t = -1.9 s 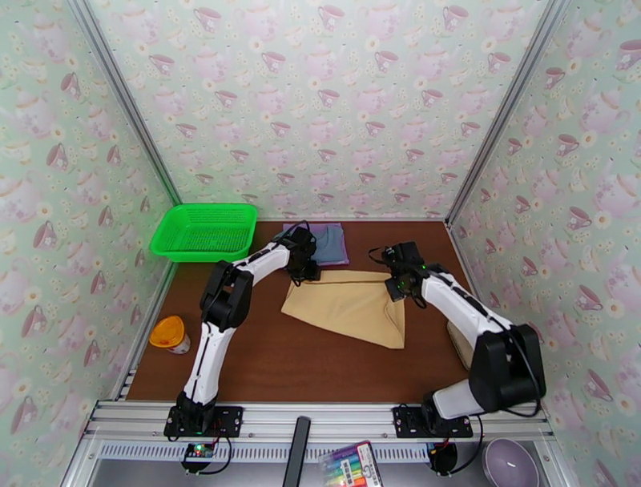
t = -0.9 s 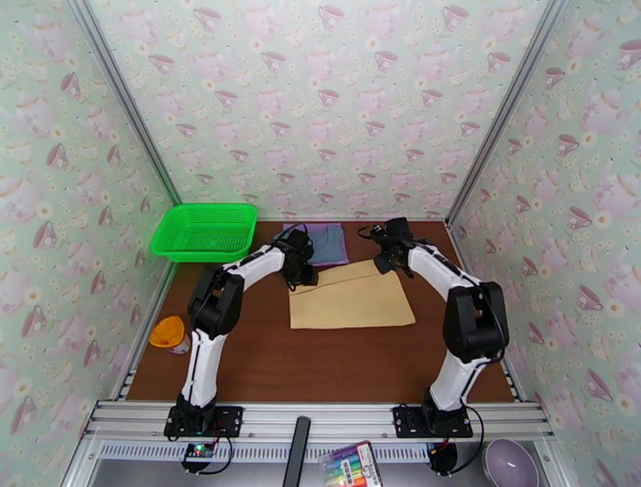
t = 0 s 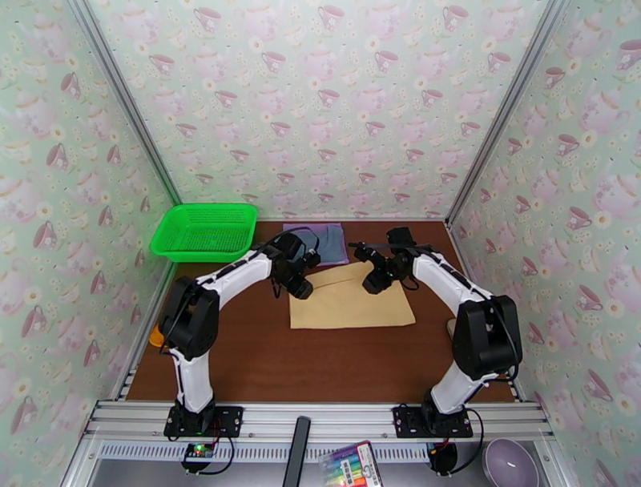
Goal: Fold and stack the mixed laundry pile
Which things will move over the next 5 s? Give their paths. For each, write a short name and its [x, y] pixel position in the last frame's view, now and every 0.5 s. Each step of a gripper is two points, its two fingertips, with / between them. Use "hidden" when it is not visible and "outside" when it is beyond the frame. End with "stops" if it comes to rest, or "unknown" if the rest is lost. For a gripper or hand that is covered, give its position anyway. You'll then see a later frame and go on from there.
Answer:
left gripper: [295, 292]/[312, 277] [294, 290]/[309, 279] [295, 281]/[300, 278] [291, 272]/[294, 270] [290, 273]/[293, 271] [290, 273]/[293, 271] [291, 273]/[294, 271] [291, 274]/[294, 272] [291, 275]/[294, 273] [291, 275]/[294, 273] [286, 270]/[294, 266]
right gripper: [382, 286]/[369, 270] [382, 287]/[369, 271] [382, 287]/[369, 271] [382, 286]/[369, 270] [386, 276]/[376, 264] [385, 276]/[379, 269] [386, 269]/[382, 265] [388, 271]/[385, 268] [387, 275]/[383, 270] [363, 286]/[359, 277] [347, 293]/[345, 285]

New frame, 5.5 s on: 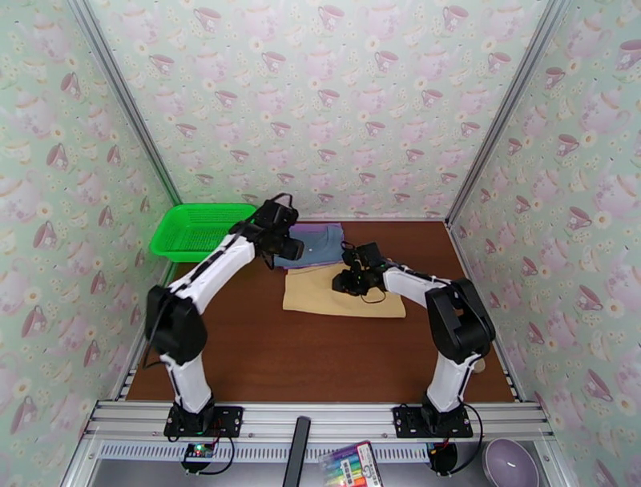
yellow shirt: [345, 290] [345, 290] [345, 290] [337, 290] [329, 291] [322, 292] [330, 291] [339, 292] [343, 292] stops
left gripper: [277, 263]/[293, 255] [274, 294]/[281, 278] [283, 293]/[287, 281] [283, 288]/[287, 279] [283, 284]/[287, 278] [283, 280]/[286, 277] [309, 276]/[312, 273] [317, 277]/[320, 274] [333, 279]/[336, 276] [354, 283]/[358, 280] [346, 281]/[354, 275]
right gripper: [346, 291]/[345, 287] [348, 295]/[347, 291] [348, 295]/[347, 291] [339, 296]/[338, 292] [330, 297]/[329, 293] [322, 299]/[320, 295] [338, 294]/[337, 290] [372, 294]/[371, 290] [376, 303]/[375, 299] [375, 303]/[374, 299] [377, 308]/[377, 302]

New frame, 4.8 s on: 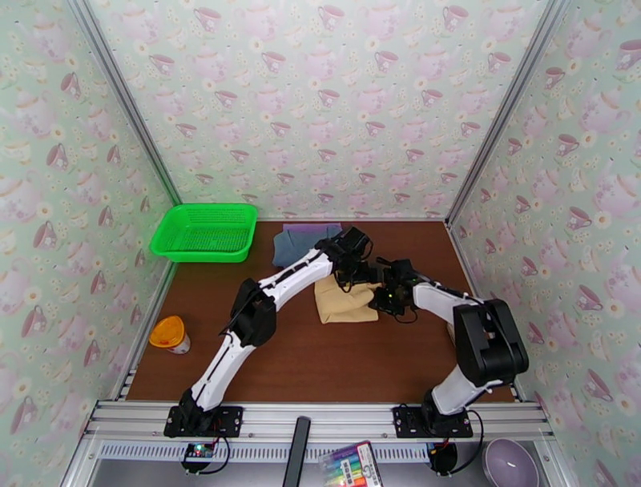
yellow shirt: [347, 293] [347, 293] [347, 293] [343, 293] [339, 294] [337, 319] [336, 326] [339, 323] [334, 295] [318, 253] [311, 236]
left gripper: [365, 285]/[369, 282] [319, 276]/[332, 266] [314, 292]/[319, 280] [310, 292]/[315, 280] [306, 293]/[310, 280] [306, 309]/[313, 296] [309, 312]/[315, 303] [318, 311]/[321, 308] [310, 291]/[313, 288] [294, 251]/[297, 249] [265, 235]/[278, 233]
right gripper: [375, 304]/[374, 300] [382, 314]/[382, 306] [358, 315]/[367, 303] [356, 309]/[362, 300] [355, 303]/[357, 298] [359, 314]/[361, 310] [360, 317]/[361, 313] [359, 312]/[360, 308] [354, 286]/[355, 282] [340, 248]/[340, 244] [346, 235]/[357, 230]

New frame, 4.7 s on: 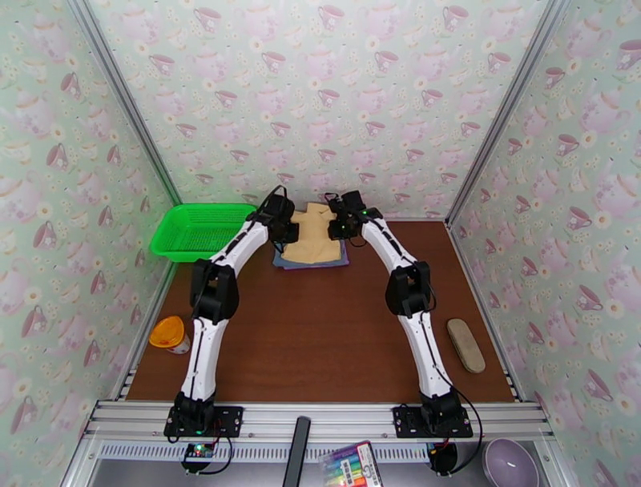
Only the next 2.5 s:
left gripper: [287, 235]/[290, 233] [251, 235]/[270, 232] [214, 234]/[250, 231] [197, 303]/[237, 299] [204, 282]/[242, 280] [204, 279]/[242, 277]
right gripper: [335, 232]/[335, 228] [354, 236]/[371, 231] [374, 240]/[408, 233] [393, 295]/[433, 294] [395, 278]/[434, 280] [395, 275]/[434, 277]

